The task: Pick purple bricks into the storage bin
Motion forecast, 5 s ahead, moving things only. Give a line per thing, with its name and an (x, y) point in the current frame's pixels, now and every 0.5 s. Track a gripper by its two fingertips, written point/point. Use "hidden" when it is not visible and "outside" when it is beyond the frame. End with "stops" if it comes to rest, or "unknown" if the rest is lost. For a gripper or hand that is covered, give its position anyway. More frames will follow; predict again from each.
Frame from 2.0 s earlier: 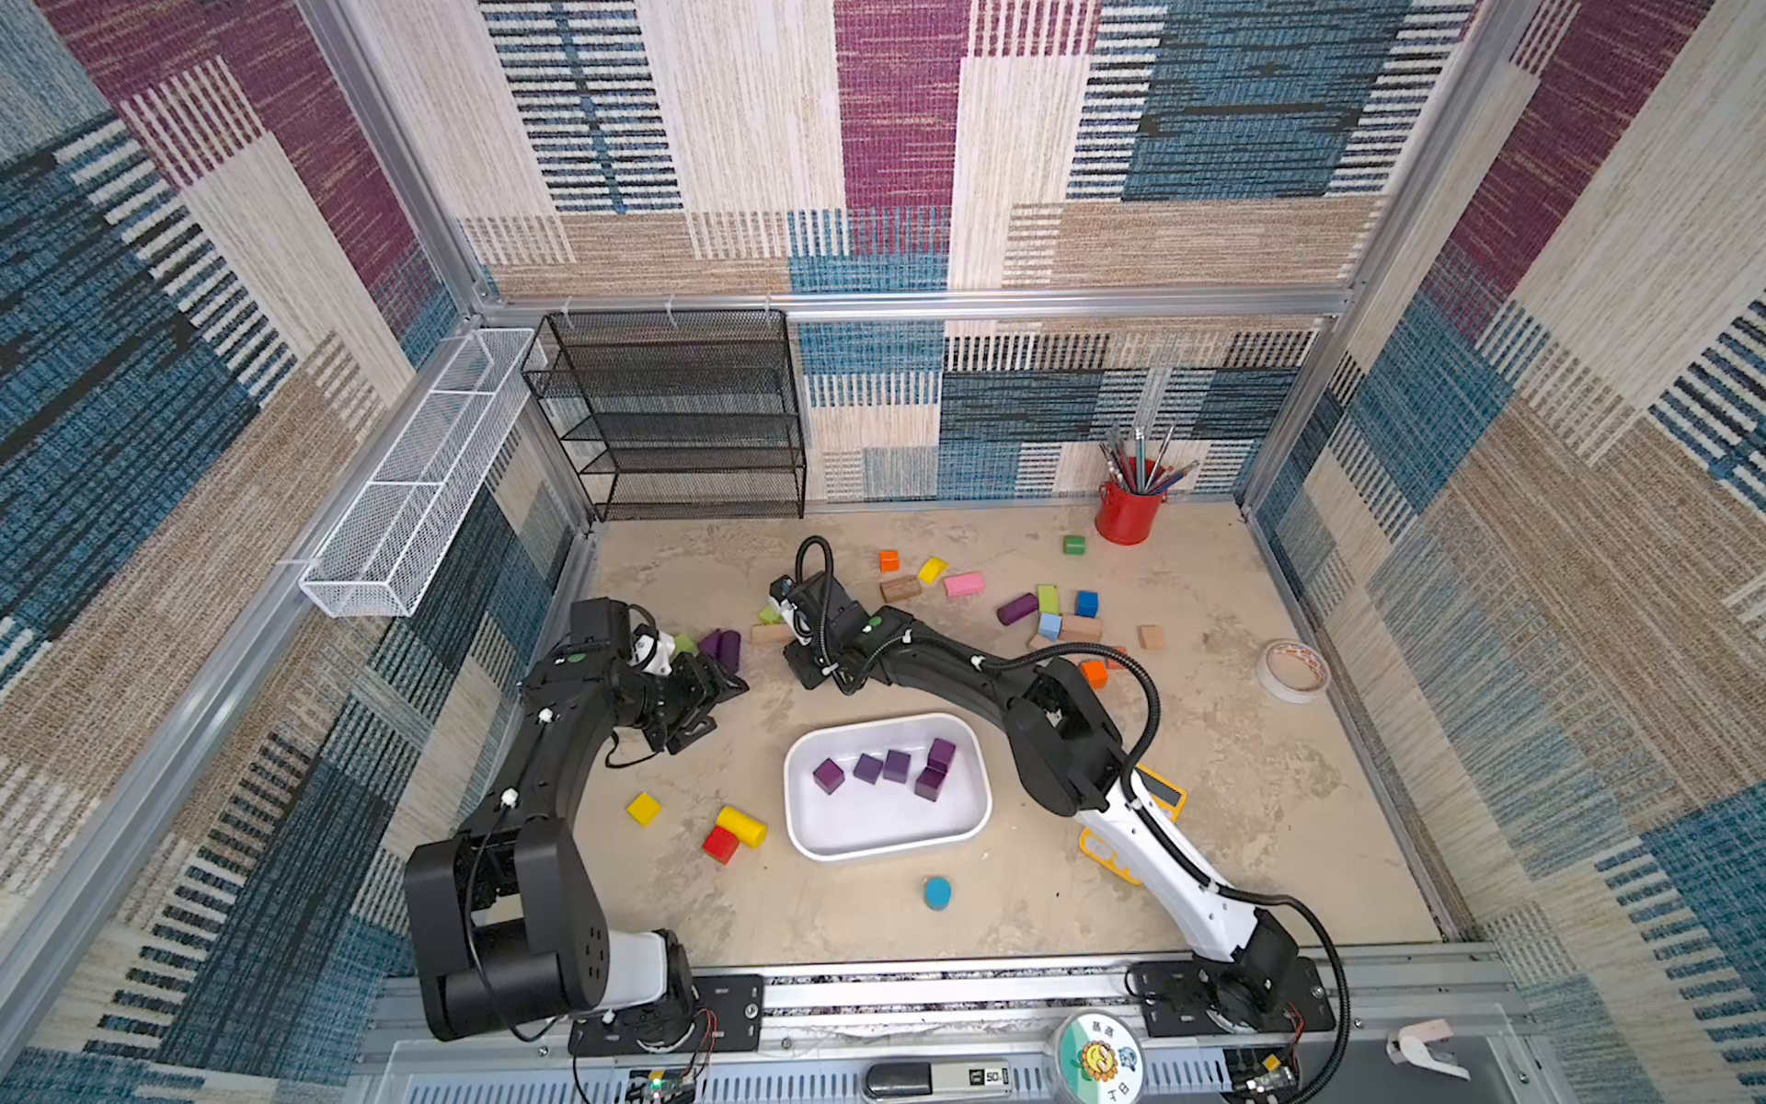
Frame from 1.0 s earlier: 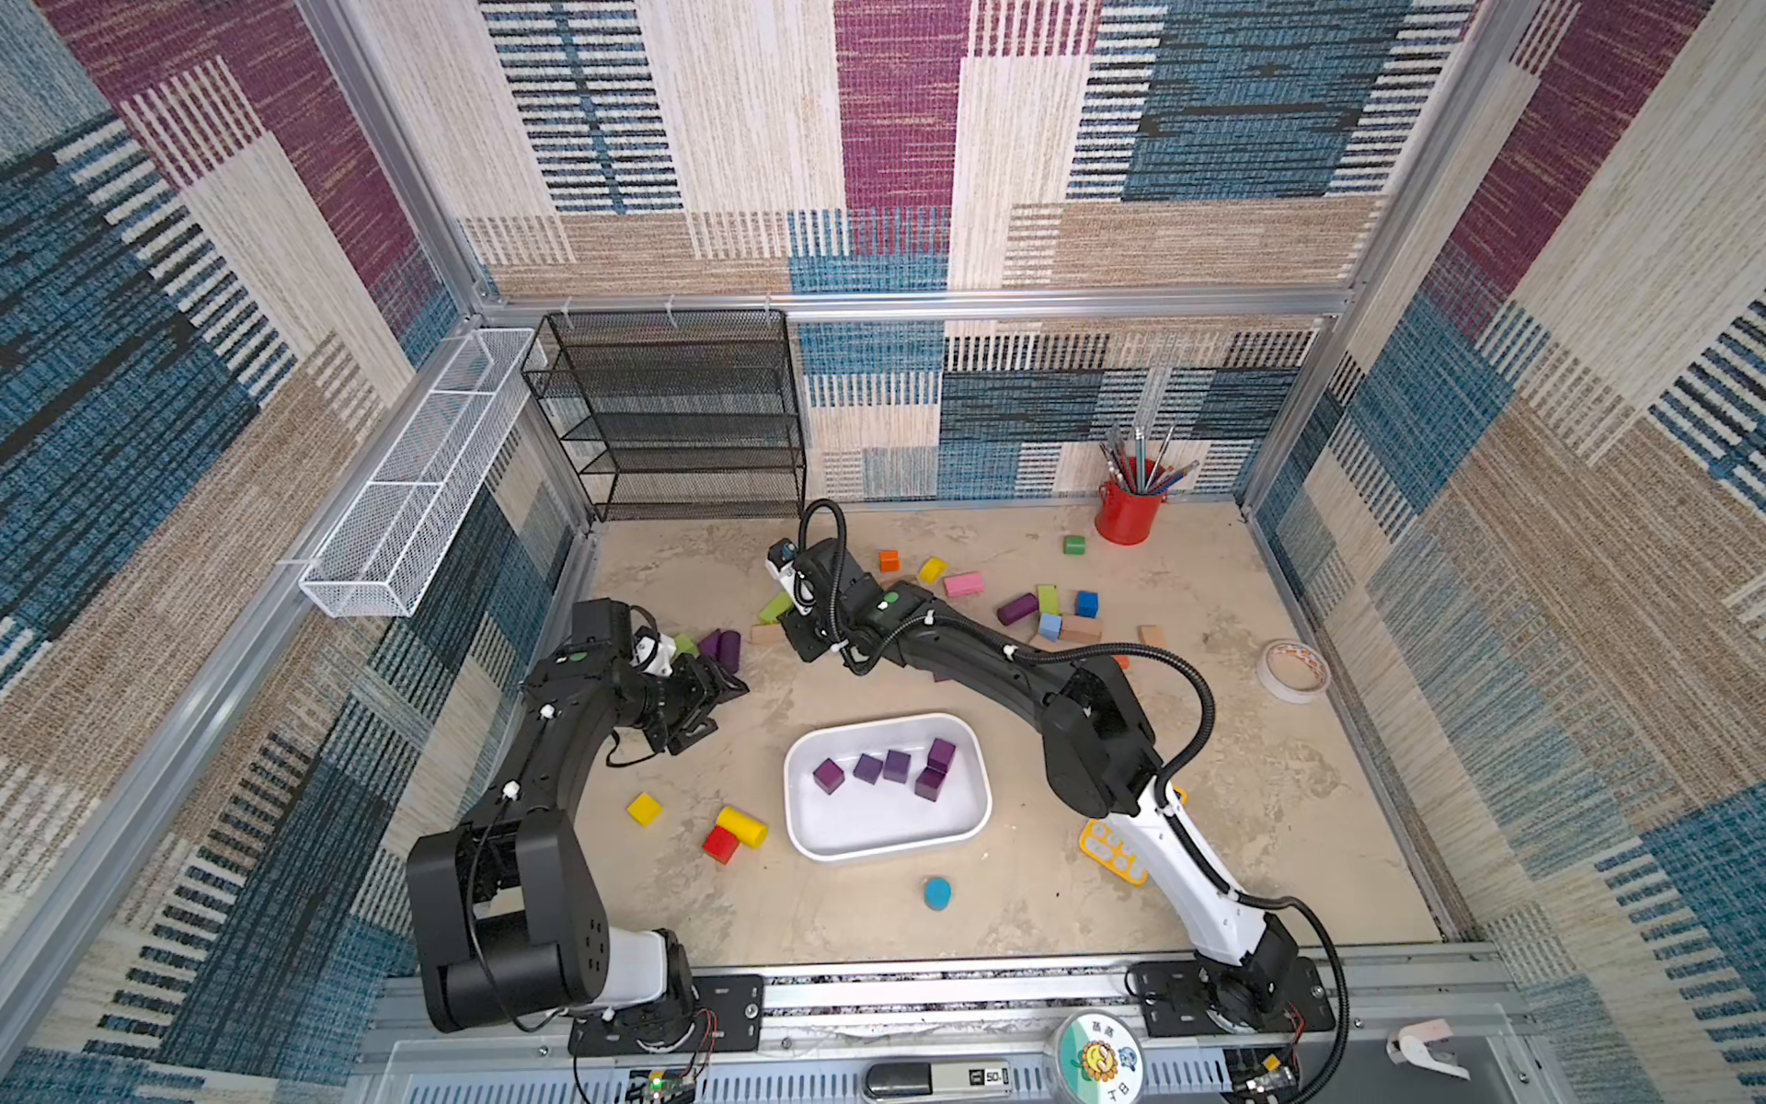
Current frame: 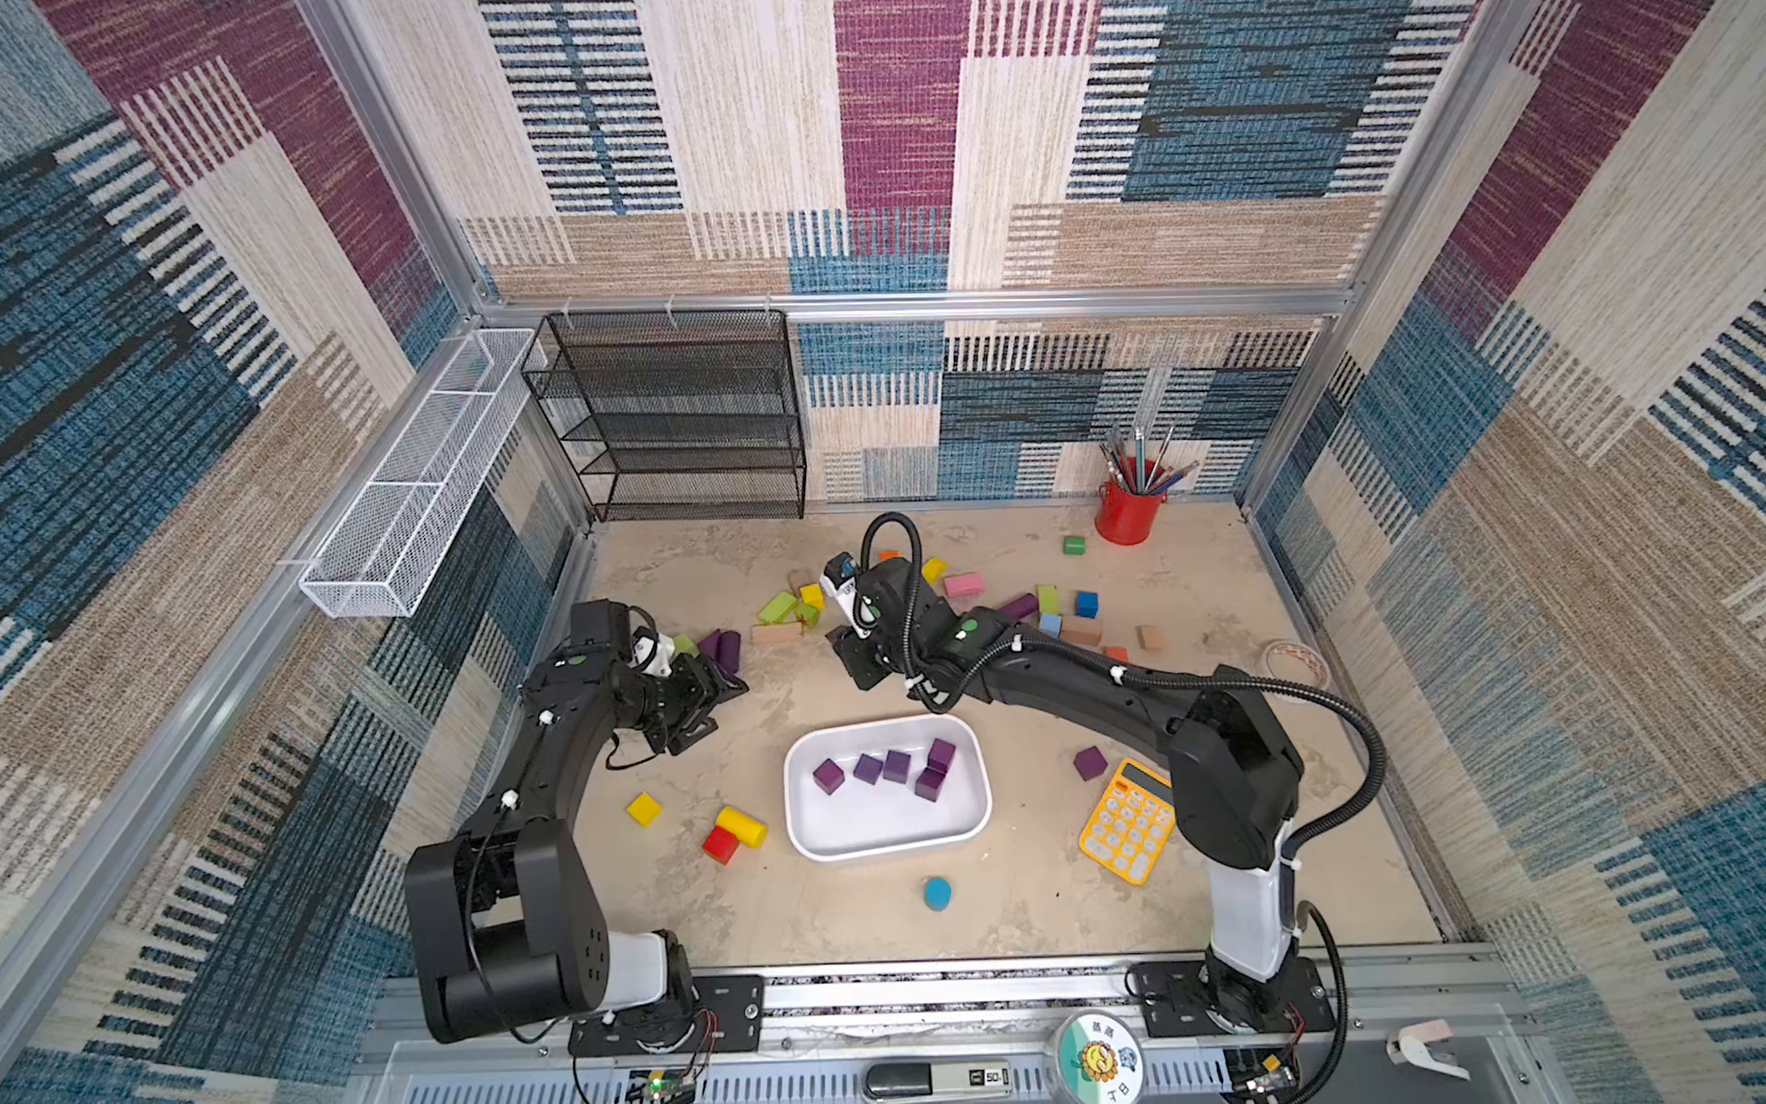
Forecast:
dark purple block: hidden hidden (885, 737) (880, 773) hidden hidden hidden hidden (850, 789) stops
robot's right gripper: (836, 647)/(854, 635) (870, 688)/(888, 675) (879, 747)/(895, 730) (875, 786)/(887, 765) (868, 806)/(878, 784) (867, 814)/(876, 792) (860, 811)/(870, 784) (854, 802)/(871, 762) (849, 800)/(868, 755) (845, 793)/(864, 750) (837, 765)/(860, 723)

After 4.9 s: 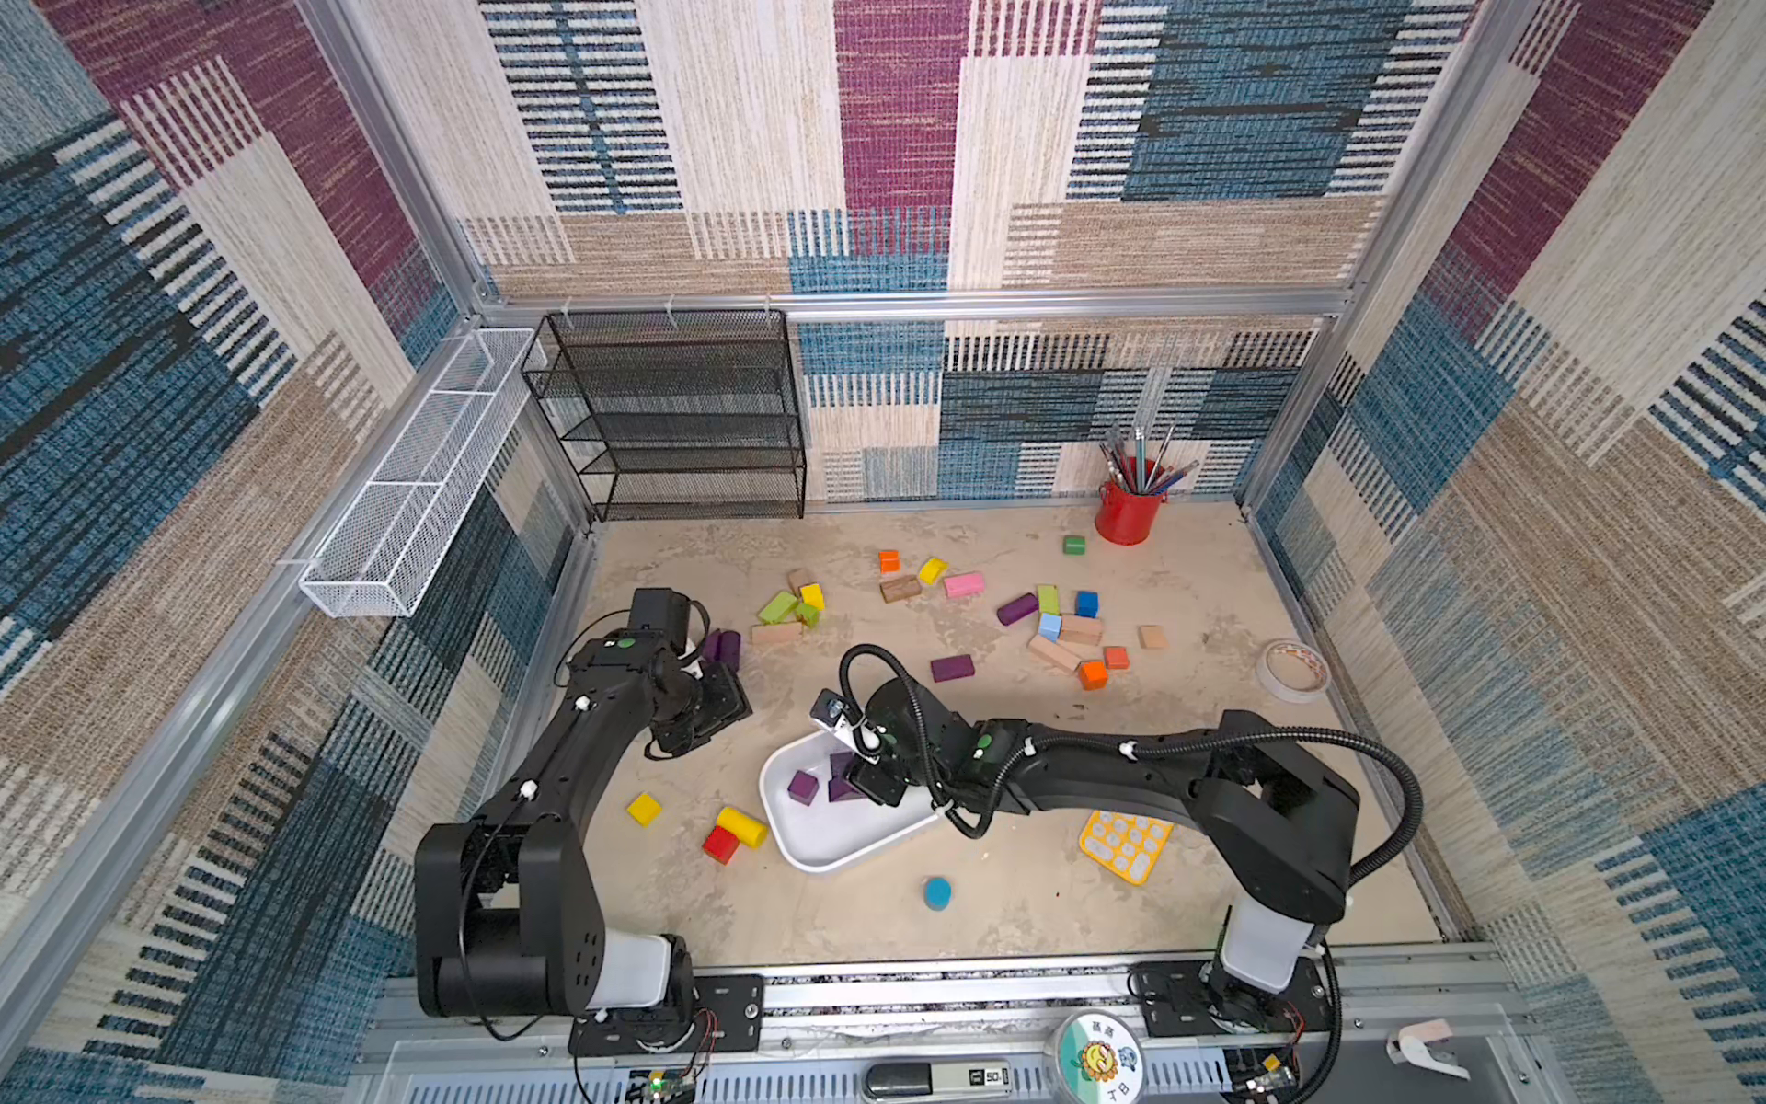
robot's left gripper: (710, 735)/(750, 710) (693, 717)/(729, 696) (689, 705)/(724, 683) (698, 691)/(730, 672) (705, 689)/(734, 671) (698, 692)/(725, 674) (699, 694)/(718, 681) (701, 698)/(719, 685) (711, 707)/(729, 694) (735, 707)/(754, 695) (763, 703)/(785, 693)
robot's right gripper: (838, 769)/(860, 727) (846, 744)/(871, 705) (894, 729)/(924, 692) (920, 723)/(957, 688) (923, 721)/(961, 687) (922, 725)/(960, 690) (922, 726)/(960, 692) (922, 726)/(960, 692) (922, 728)/(960, 694) (920, 722)/(960, 692) (919, 713)/(961, 687)

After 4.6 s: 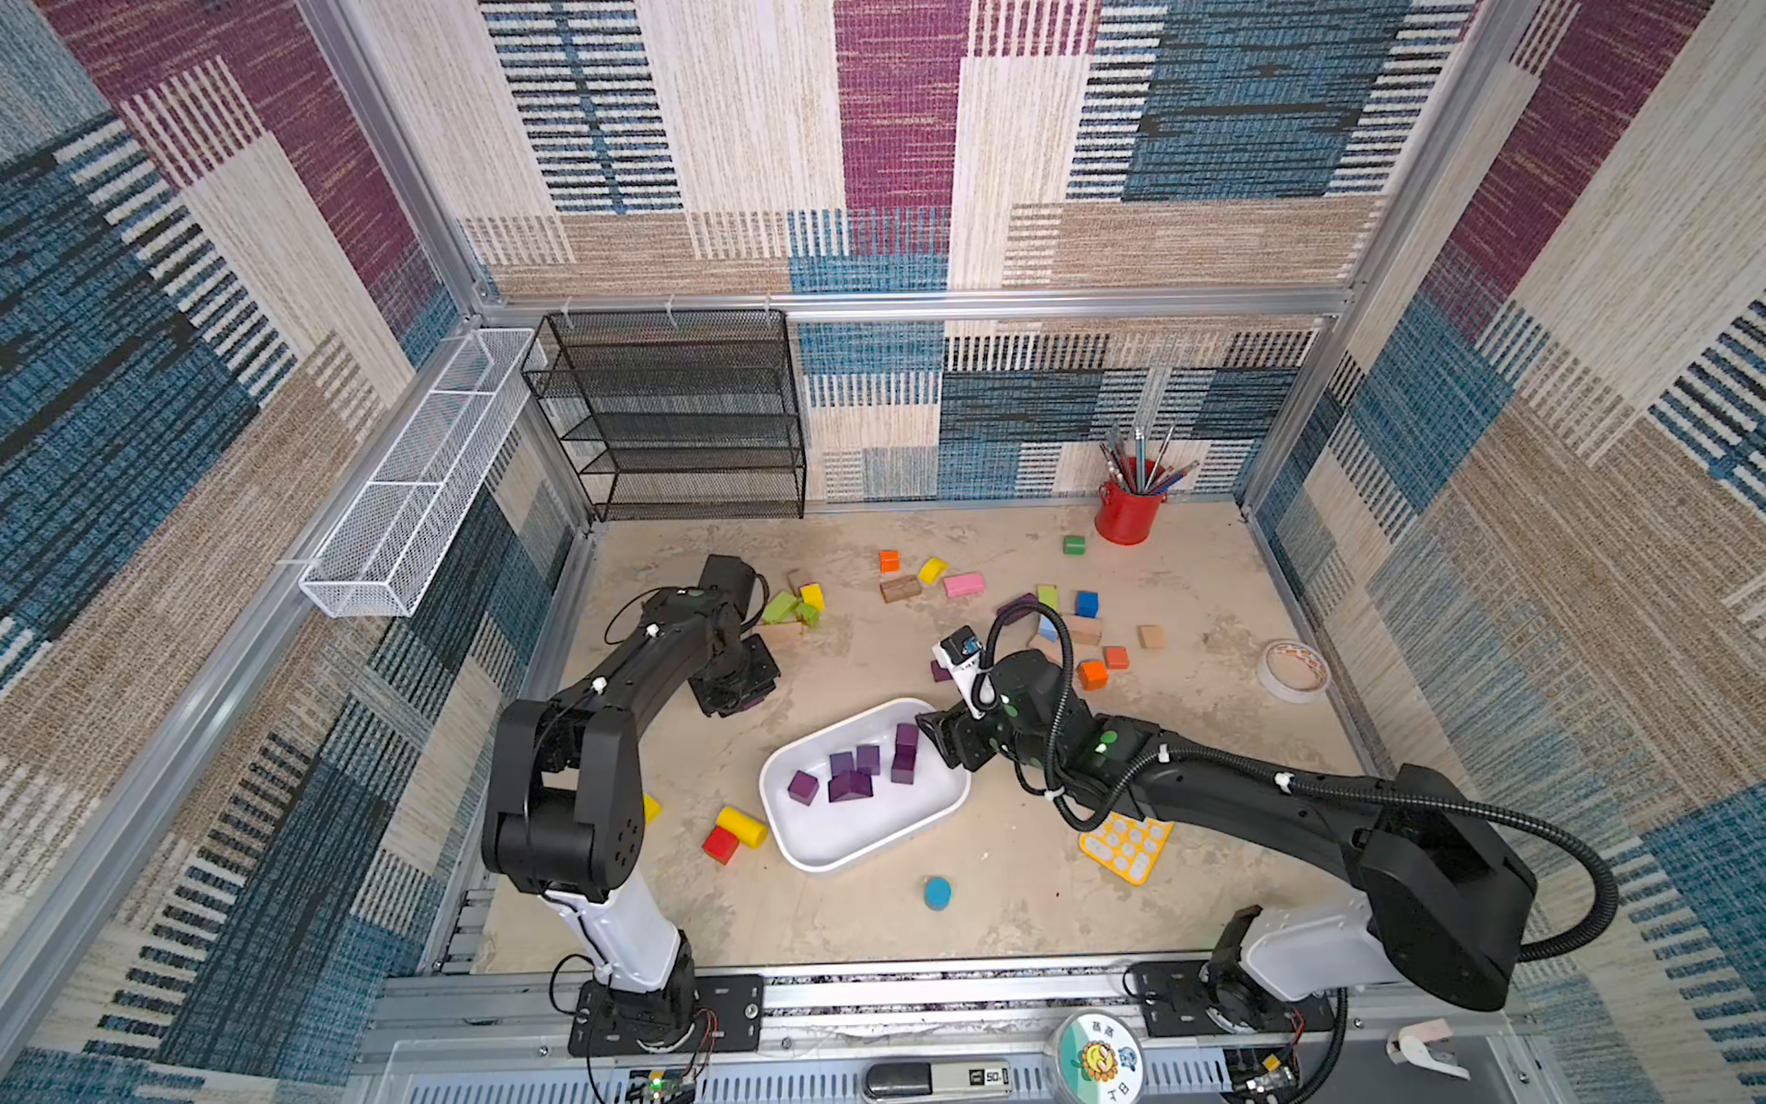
robot's left gripper: (743, 705)/(763, 694) (769, 702)/(792, 694) (793, 707)/(816, 702) (816, 718)/(841, 716) (842, 750)/(866, 755) (857, 786)/(880, 793) (858, 810)/(880, 817) (871, 806)/(892, 813) (872, 807)/(894, 815) (869, 798)/(896, 808) (854, 768)/(891, 783)
robot's right gripper: (918, 719)/(958, 690) (921, 709)/(964, 685) (933, 700)/(977, 682) (949, 687)/(994, 676) (959, 682)/(1004, 672) (962, 682)/(1007, 673) stops

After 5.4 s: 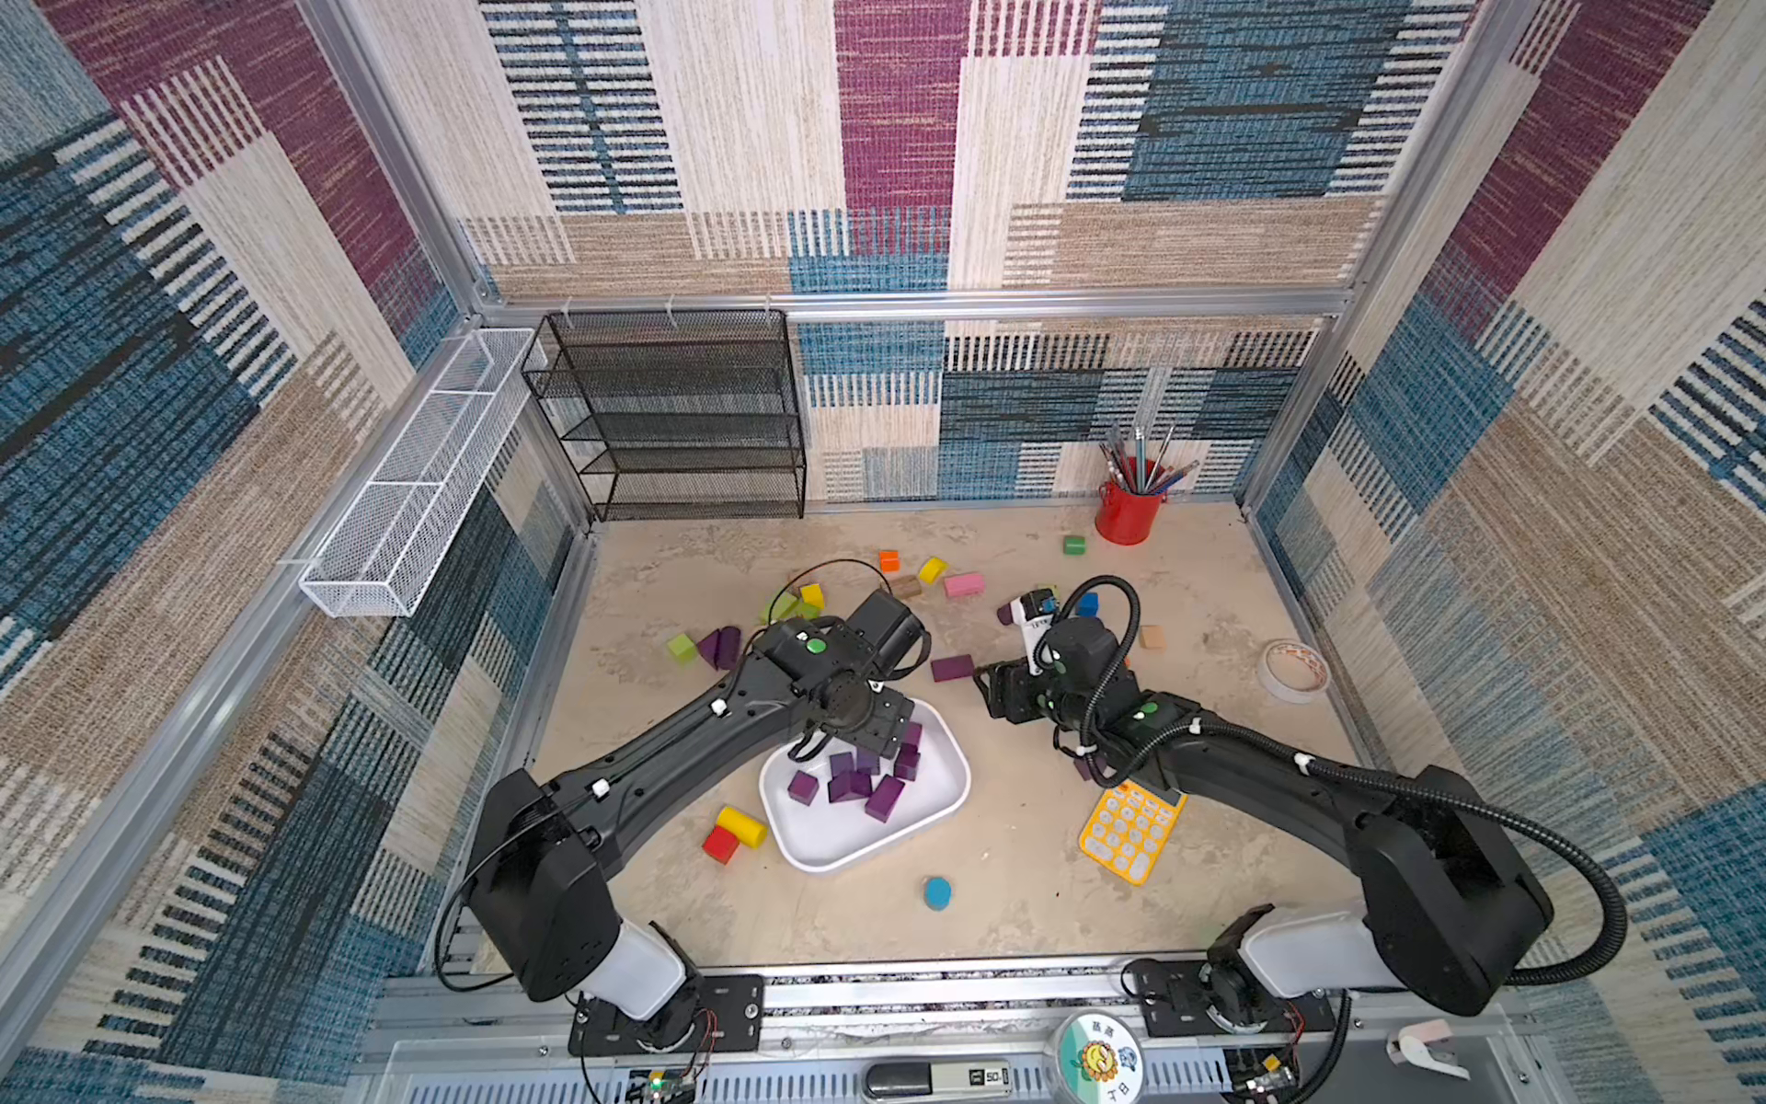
robot's left gripper: (831, 707)/(889, 731) (797, 662)/(870, 688) (747, 652)/(819, 661) (736, 651)/(788, 649) (729, 642)/(769, 638) (721, 647)/(758, 642) stops

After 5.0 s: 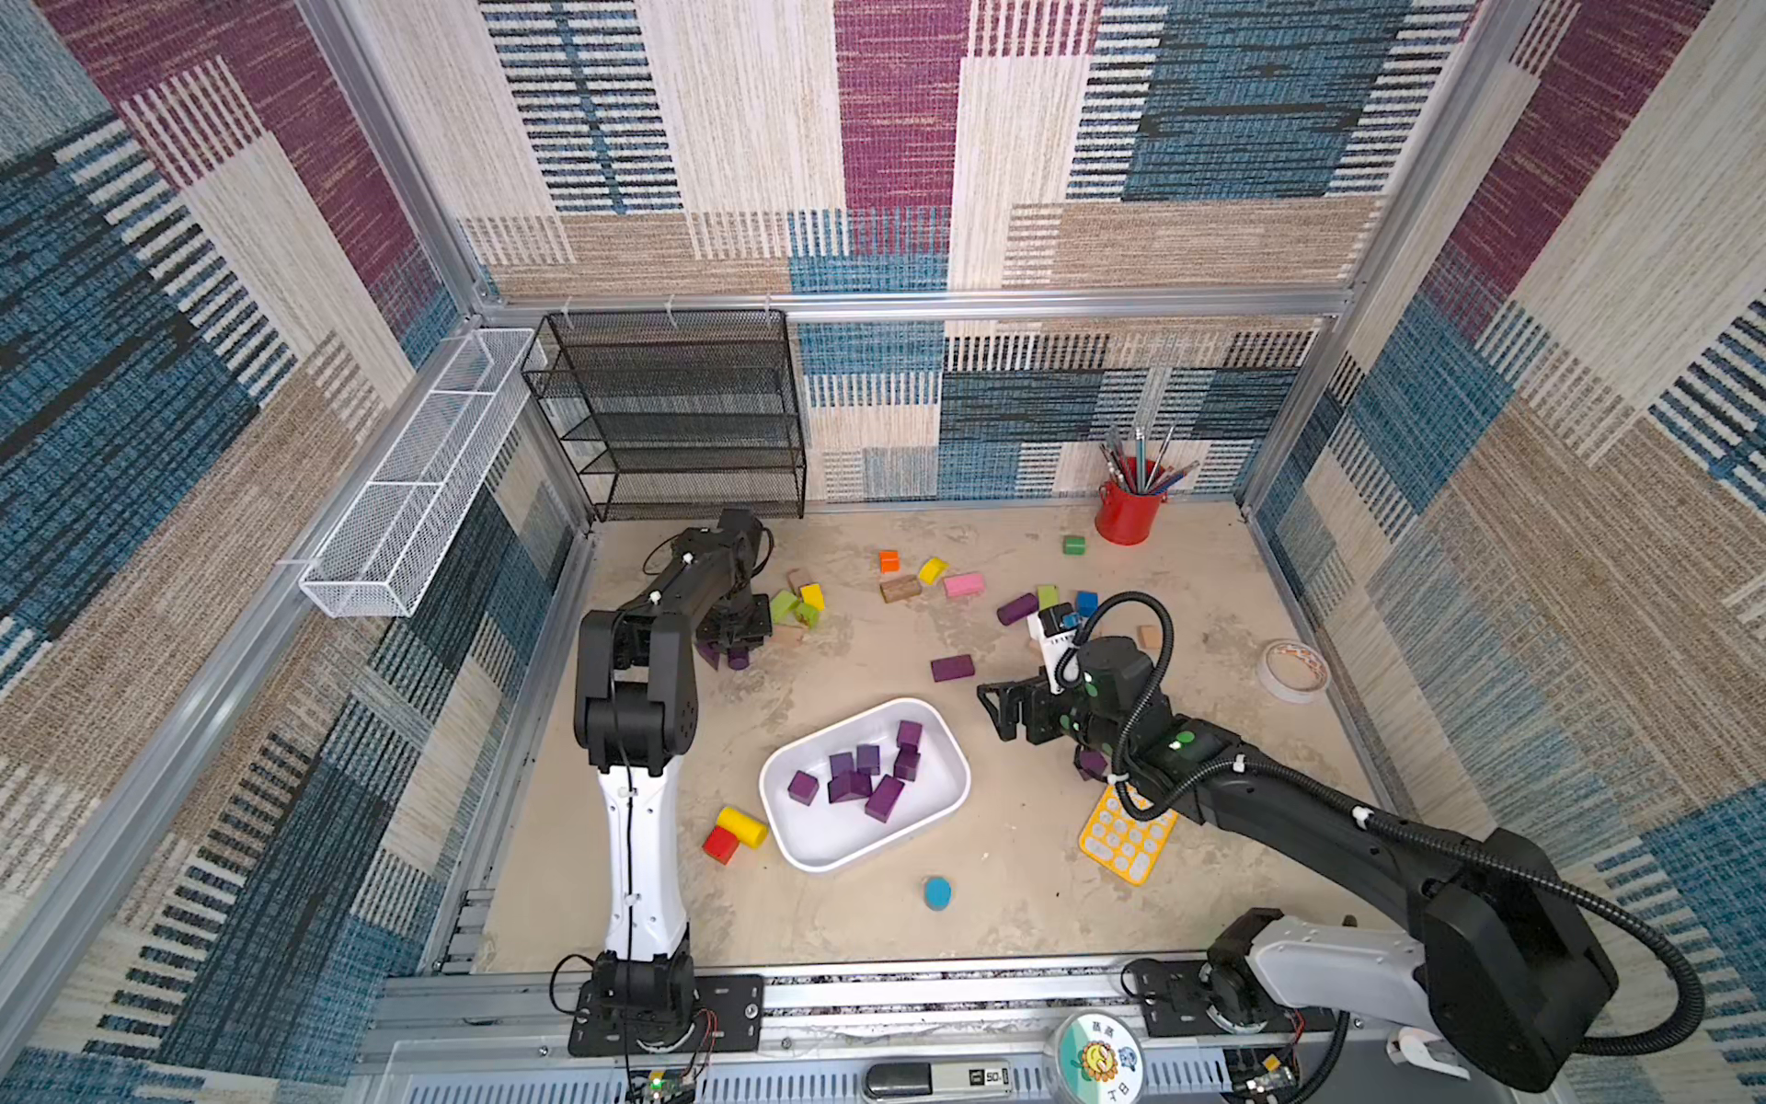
purple cylinder: (740, 649) (740, 643) (740, 660) (741, 678) (747, 692) (767, 724) (786, 748) hidden hidden hidden hidden
robot's left gripper: (729, 650)/(750, 647) (731, 642)/(752, 638) (730, 660)/(751, 655) (731, 672)/(753, 667) (741, 689)/(763, 684) (762, 716)/(786, 712) (787, 745)/(811, 744) (803, 771)/(827, 770) (848, 782)/(871, 786) (873, 793)/(895, 800) (878, 796)/(899, 804)

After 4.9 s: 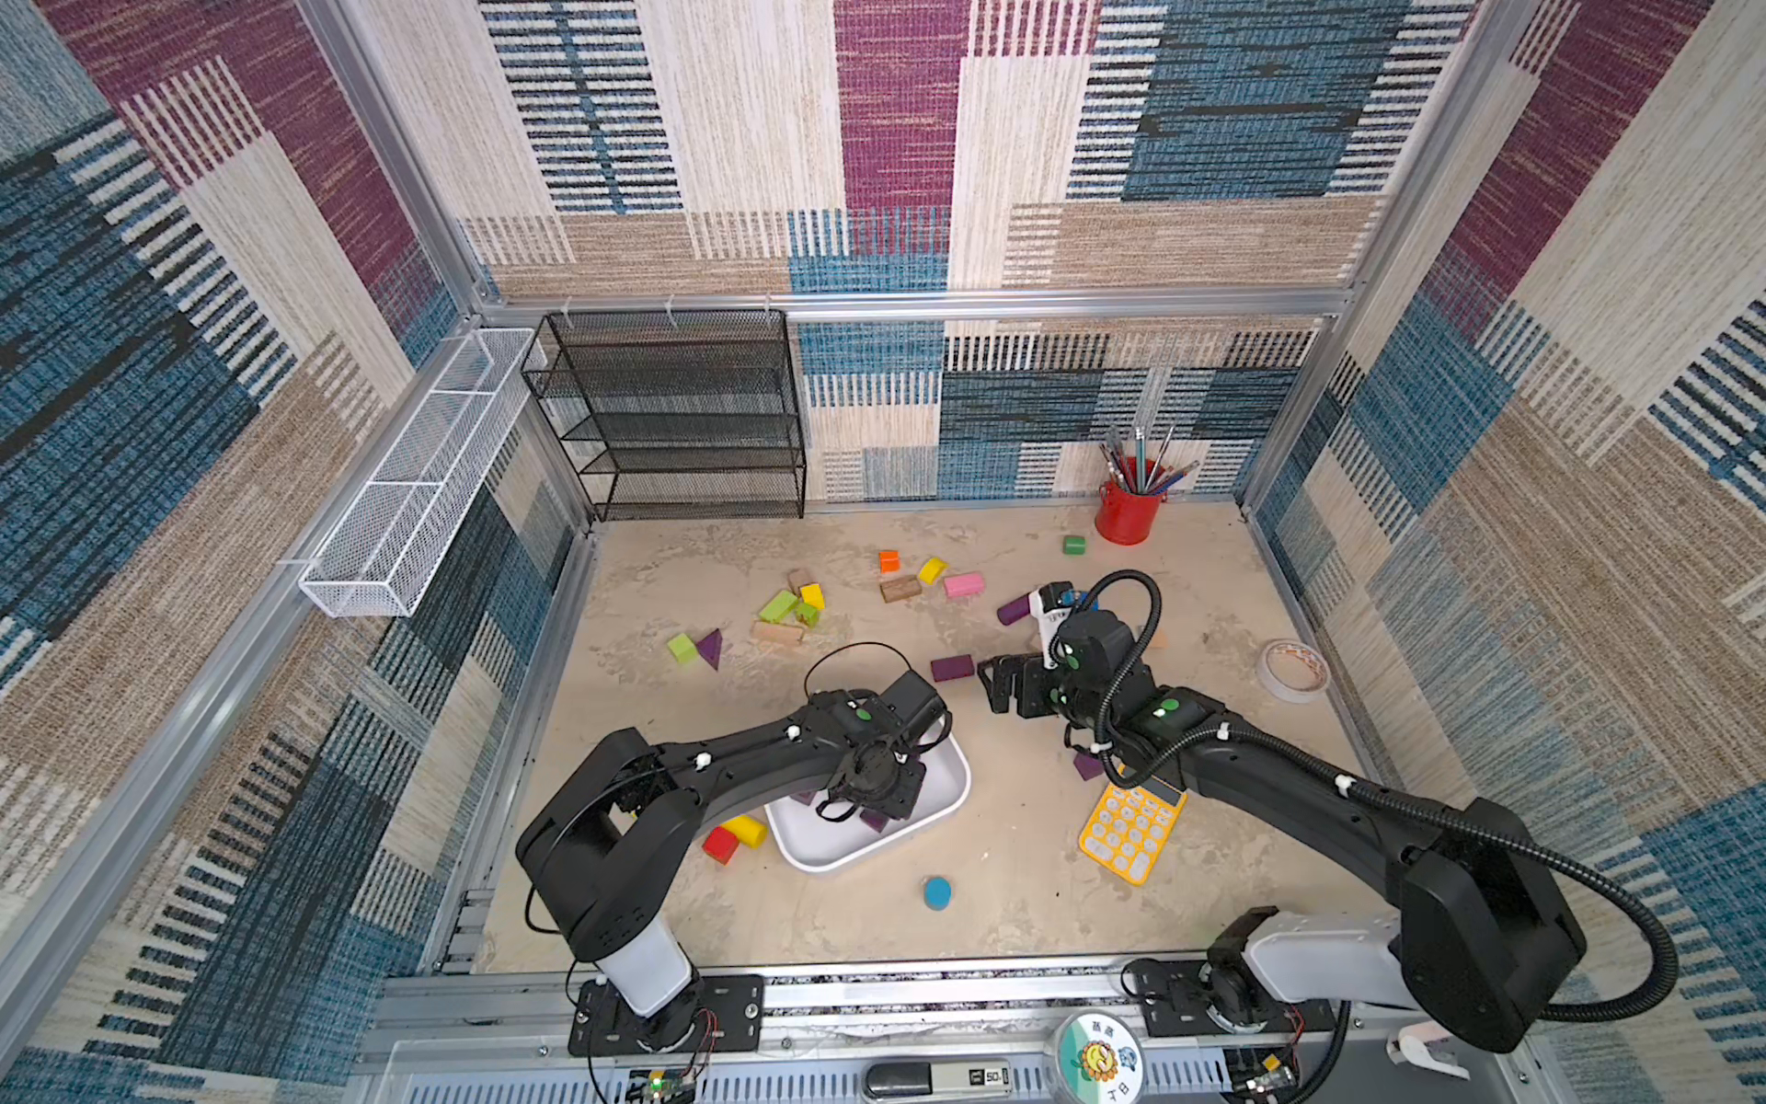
robot's left gripper: (879, 792)/(900, 801) (874, 790)/(899, 800) (875, 768)/(914, 785) (868, 748)/(918, 771) (848, 726)/(901, 747) (824, 683)/(877, 696) (791, 661)/(844, 664) (751, 656)/(801, 648) (717, 646)/(761, 637) (698, 662)/(740, 651) (700, 665)/(739, 651)
robot's right gripper: (979, 668)/(1042, 661) (980, 656)/(1044, 649) (978, 630)/(1044, 623) (981, 617)/(1048, 606) (985, 623)/(1053, 609) (982, 634)/(1048, 613) (976, 640)/(1039, 615) (965, 661)/(1023, 632) (955, 674)/(1010, 643) stops

